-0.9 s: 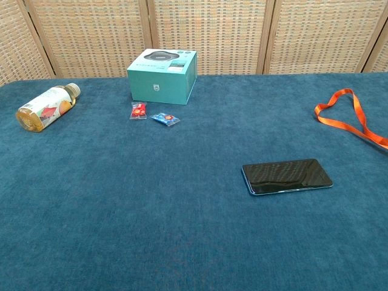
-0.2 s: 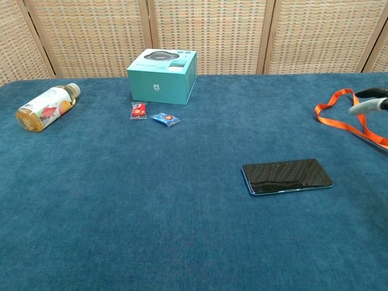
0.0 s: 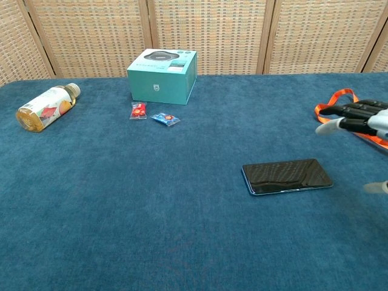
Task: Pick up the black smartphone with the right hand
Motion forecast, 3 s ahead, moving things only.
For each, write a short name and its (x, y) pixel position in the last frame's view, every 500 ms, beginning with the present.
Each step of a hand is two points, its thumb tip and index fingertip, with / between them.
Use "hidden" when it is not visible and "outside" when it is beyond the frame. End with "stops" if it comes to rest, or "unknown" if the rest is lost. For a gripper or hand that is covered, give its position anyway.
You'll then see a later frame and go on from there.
black smartphone with blue back: (287, 176) (287, 176) (287, 176) (286, 174) (275, 155) (273, 145) (272, 154)
right robot hand: (364, 188)/(316, 132) (321, 191)/(281, 154) (306, 194)/(268, 163) (298, 192)/(264, 164) (283, 150)/(261, 144) (276, 129)/(261, 126) (269, 107)/(257, 109)

